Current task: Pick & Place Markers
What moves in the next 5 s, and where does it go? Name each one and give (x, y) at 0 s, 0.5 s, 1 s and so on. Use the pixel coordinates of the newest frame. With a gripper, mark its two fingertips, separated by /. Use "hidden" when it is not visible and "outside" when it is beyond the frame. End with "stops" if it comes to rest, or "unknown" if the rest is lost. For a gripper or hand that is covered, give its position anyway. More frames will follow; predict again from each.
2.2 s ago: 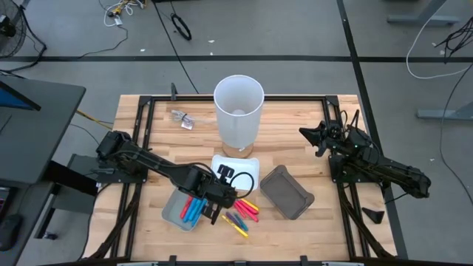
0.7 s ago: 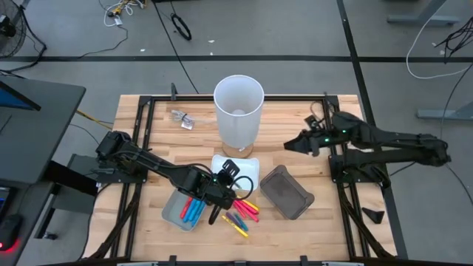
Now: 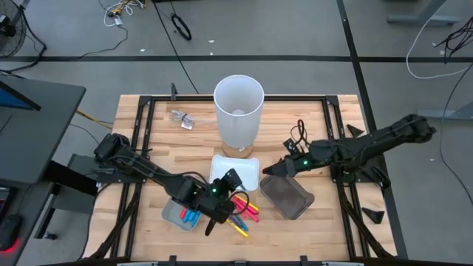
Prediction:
green marker: (240, 186) (242, 191) (238, 197) (238, 196) (238, 196) (251, 193) (275, 185) (289, 182) (292, 182) (291, 183) (289, 185)
robot's left gripper: (240, 179)/(239, 180) (243, 190)/(242, 190) (240, 195)/(239, 196) (241, 192)/(240, 193) (241, 193)/(240, 194) (235, 204)/(233, 210) (232, 202)/(231, 209) (232, 198)/(231, 206) (232, 198)/(230, 206) (232, 199)/(230, 208) (232, 202)/(230, 211)
robot's right gripper: (262, 173)/(263, 172) (253, 192)/(253, 191) (240, 207)/(241, 204) (241, 205)/(241, 205) (241, 206)/(241, 205) (254, 199)/(255, 198) (278, 190)/(279, 190) (296, 185)/(296, 184) (298, 184)/(298, 183) (295, 185)/(295, 185) (292, 187)/(293, 186)

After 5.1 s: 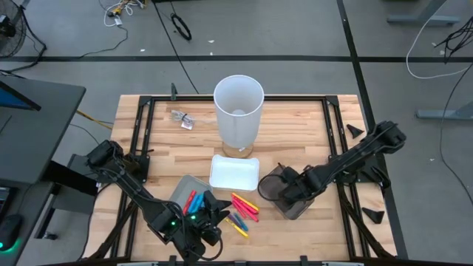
robot's left gripper: (232, 202)/(230, 211) (231, 202)/(230, 210) (231, 202)/(230, 211) (231, 202)/(230, 210) (231, 202)/(230, 211) (232, 208)/(229, 217) (229, 210)/(225, 221) (224, 209)/(220, 220) (223, 203)/(220, 213) (226, 204)/(222, 214) (234, 203)/(230, 213)
robot's right gripper: (291, 188)/(292, 187) (292, 192)/(293, 191) (291, 191)/(292, 190) (290, 192)/(292, 190) (288, 194)/(293, 187) (286, 190)/(291, 183) (280, 176)/(286, 168) (276, 171)/(282, 163) (279, 168)/(286, 160) (292, 163)/(298, 154) (296, 164)/(302, 155)

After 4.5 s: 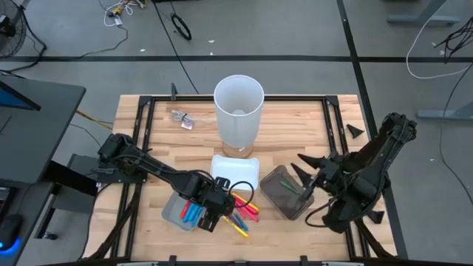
robot's left gripper: (226, 204)/(222, 214) (234, 203)/(230, 213) (241, 206)/(236, 216) (241, 208)/(236, 217) (238, 207)/(233, 216) (238, 207)/(233, 216) (238, 207)/(233, 217) (240, 207)/(234, 215) (243, 210)/(237, 217) stops
robot's right gripper: (292, 163)/(298, 154) (296, 164)/(302, 155) (296, 165)/(302, 156) (296, 164)/(302, 155) (292, 175)/(297, 166) (289, 201)/(291, 192) (289, 219)/(288, 210) stops

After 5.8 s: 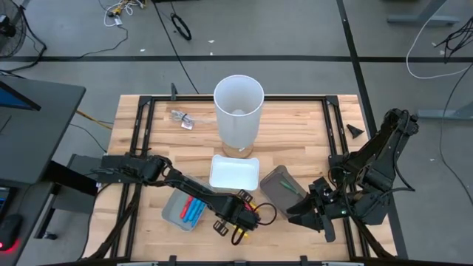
pink marker: hidden hidden (240, 208) (239, 206) (237, 201) (237, 198) (239, 197) stops
robot's left gripper: (237, 212)/(237, 213) (238, 213)/(238, 214) (233, 214)/(232, 215) (231, 211)/(230, 212) (236, 202)/(235, 203) (241, 199)/(241, 199) (244, 198)/(243, 198) (245, 197)/(244, 197) stops
robot's right gripper: (289, 221)/(287, 213) (289, 221)/(287, 213) (289, 221)/(287, 213) (289, 221)/(287, 213) (289, 221)/(287, 213) (288, 221)/(286, 214) (282, 214)/(282, 208) (257, 211)/(259, 206) (251, 205)/(254, 200) (243, 210)/(246, 203) (244, 211)/(246, 206)

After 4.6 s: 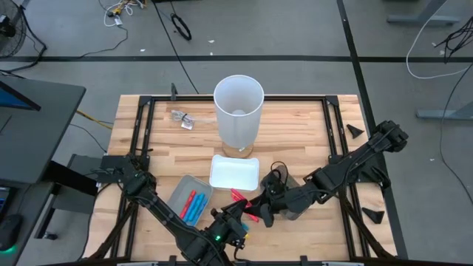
pink marker: (240, 197) (242, 197) (243, 198) (245, 198) (256, 193) (269, 189) (283, 185) (286, 183) (285, 183) (283, 186) (282, 191)
robot's left gripper: (246, 199)/(246, 199) (247, 201)/(246, 201) (247, 202)/(247, 202) (247, 206)/(245, 206) (242, 220)/(241, 221) (242, 219)/(241, 221) (242, 219)/(241, 221) (244, 215)/(243, 217) stops
robot's right gripper: (243, 210)/(246, 203) (244, 211)/(246, 207) (245, 210)/(246, 209) (248, 212)/(249, 211) (260, 202)/(261, 201) (277, 194)/(277, 194) (290, 187)/(291, 187) (297, 190)/(298, 189) (295, 190)/(295, 189) (294, 193)/(295, 192) (290, 195)/(290, 195)

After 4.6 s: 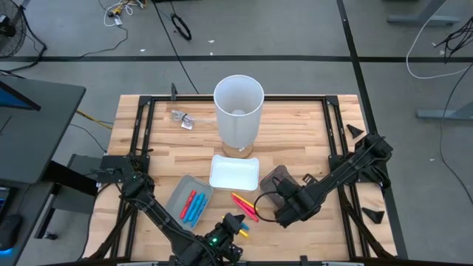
robot's left gripper: (245, 215)/(243, 217) (245, 215)/(243, 217) (245, 214)/(243, 216) (244, 216)/(242, 219) (244, 216)/(242, 219) (243, 217)/(241, 220) (225, 223)/(223, 227) (224, 223)/(221, 227) (218, 221)/(215, 225) (214, 217)/(211, 221) (222, 203)/(220, 207)
robot's right gripper: (293, 195)/(294, 194) (290, 194)/(290, 194) (290, 198)/(291, 196) (288, 197)/(292, 192) (280, 189)/(284, 182) (270, 203)/(273, 195) (265, 219)/(266, 209) (270, 227)/(270, 217) (271, 228)/(271, 218) (270, 227)/(270, 216) (268, 224)/(268, 213)

